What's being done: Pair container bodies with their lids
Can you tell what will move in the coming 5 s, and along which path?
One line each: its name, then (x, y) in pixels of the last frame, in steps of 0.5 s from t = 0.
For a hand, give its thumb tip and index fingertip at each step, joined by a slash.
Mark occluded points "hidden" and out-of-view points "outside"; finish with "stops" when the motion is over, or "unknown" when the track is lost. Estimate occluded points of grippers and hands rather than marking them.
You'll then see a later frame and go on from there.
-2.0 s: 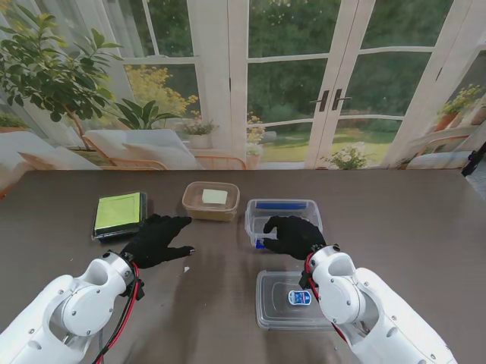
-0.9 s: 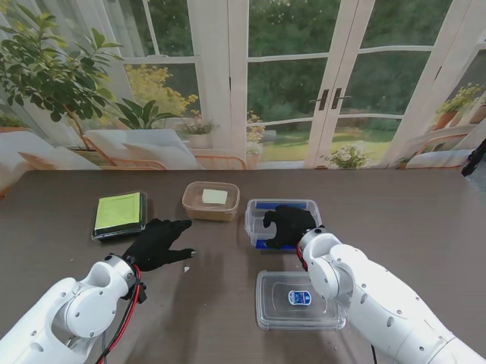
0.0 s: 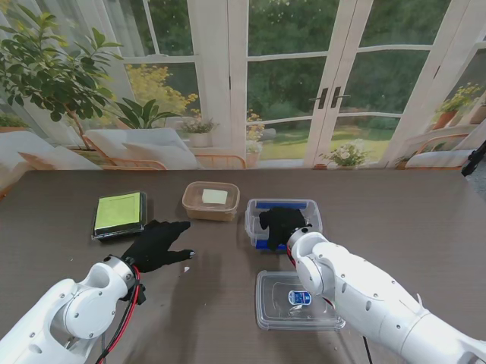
clear container with blue clips: (283, 224) (288, 223) (286, 225) (280, 236) (271, 244) (259, 246) (246, 248) (240, 249) stops
left hand: (194, 253)/(189, 224) (194, 255)/(189, 226) (194, 256)/(189, 227) (193, 256)/(188, 228) (193, 257)/(187, 229) (191, 258)/(185, 230) stops
right hand: (270, 249)/(263, 227) (268, 249)/(259, 231) (270, 249)/(260, 230) (263, 263)/(252, 241) (254, 272)/(243, 250) (241, 275)/(230, 252) (229, 278)/(216, 255) (225, 279)/(211, 256) (226, 279)/(212, 256) (227, 270)/(217, 250) (247, 251)/(246, 239)

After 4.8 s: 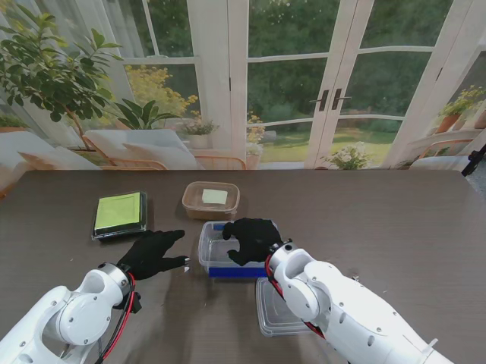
clear lid with blue label: (301, 304) (301, 304) (301, 304) (301, 306) (300, 308) (300, 308) (300, 308) (300, 308) (300, 308) (292, 309) (281, 313)
left hand: (189, 260)/(184, 233) (194, 259)/(191, 234) (199, 260)/(195, 234) (199, 260)/(195, 235) (200, 261)/(195, 236) (200, 261)/(196, 237) (200, 262)/(196, 237) (197, 264)/(192, 239) (194, 268)/(190, 242) (191, 268)/(187, 243) (188, 269)/(182, 244)
right hand: (229, 253)/(226, 238) (279, 247)/(283, 240) (305, 259)/(308, 255) (302, 268)/(302, 263) (299, 277)/(296, 272) (294, 286)/(292, 280) (291, 289)/(287, 284) (284, 295)/(278, 290) (275, 300)/(269, 296) (266, 305)/(259, 302) (255, 314)/(248, 311)

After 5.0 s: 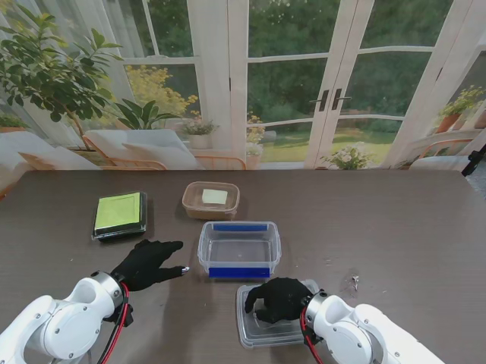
clear lid with blue label: (281, 313) (276, 315) (269, 315) (260, 315) (260, 315) (260, 315) (260, 315) (264, 314) stops
left hand: (188, 269)/(182, 244) (188, 270)/(181, 246) (185, 272)/(179, 246) (182, 275)/(176, 249) (181, 275)/(175, 250) (181, 276)/(175, 250) (180, 277)/(175, 252) (179, 279)/(173, 254) stops
right hand: (255, 314)/(248, 311) (250, 325)/(245, 322) (241, 324)/(236, 320) (229, 325)/(225, 321) (229, 321)/(224, 317) (228, 318)/(223, 312) (223, 318)/(217, 314) (225, 315)/(219, 310) (230, 308)/(227, 303) (232, 307)/(229, 302) (234, 306)/(231, 301)

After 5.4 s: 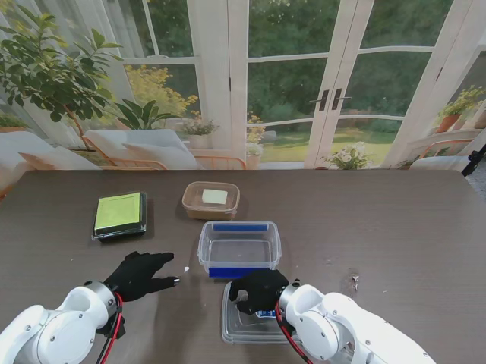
clear lid with blue label: (266, 312) (256, 314) (249, 315) stops
left hand: (179, 281)/(173, 256) (177, 284)/(171, 259) (176, 284)/(170, 259) (177, 282)/(172, 259) (180, 289)/(175, 276) (191, 297)/(185, 289) (201, 305)/(196, 301) (209, 309)/(202, 308) stops
right hand: (236, 305)/(232, 300) (227, 309)/(222, 302) (220, 310)/(215, 304) (229, 301)/(226, 294) (265, 289)/(261, 281) (282, 292)/(279, 285) (300, 295)/(298, 290) (305, 296)/(303, 293) (299, 300)/(297, 295) (295, 303)/(293, 297) (293, 305)/(291, 299)

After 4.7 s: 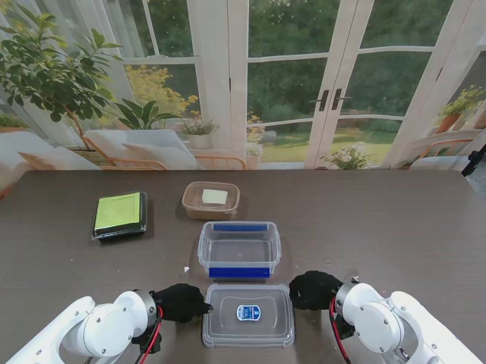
clear lid with blue label: (248, 315) (246, 315) (246, 311) (246, 304) (245, 297) (243, 289) (241, 278) (241, 268) (238, 257) (236, 251) (235, 247)
left hand: (212, 308)/(204, 306) (210, 306)/(203, 305) (209, 305)/(203, 303) (209, 301)/(203, 300) (207, 296)/(201, 295) (206, 289)/(200, 288) (204, 277)/(198, 277) (204, 265)/(198, 265) (202, 254)/(196, 253) (199, 246)/(194, 246) (199, 241)/(194, 242)
right hand: (294, 304)/(292, 297) (293, 306)/(291, 300) (293, 301)/(291, 295) (293, 293)/(291, 287) (292, 288)/(290, 283) (290, 279)/(288, 274) (287, 269)/(286, 263) (285, 258)/(284, 252) (281, 247)/(282, 241) (276, 238)/(277, 233) (274, 234)/(276, 229)

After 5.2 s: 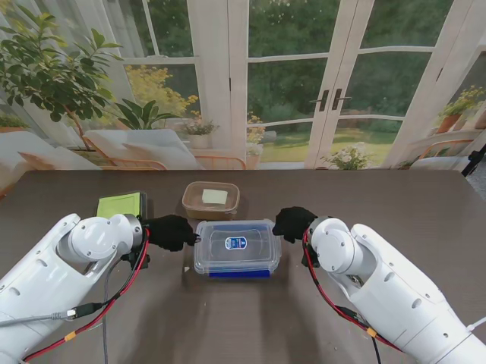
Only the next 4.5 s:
right hand: (273, 232)/(276, 228) (273, 231)/(276, 227) (274, 231)/(277, 226) (275, 231)/(277, 226) (276, 231)/(279, 226) (277, 231)/(279, 226) (278, 231)/(280, 227) (279, 234)/(282, 230) (279, 228)/(279, 223) (279, 222)/(277, 216)

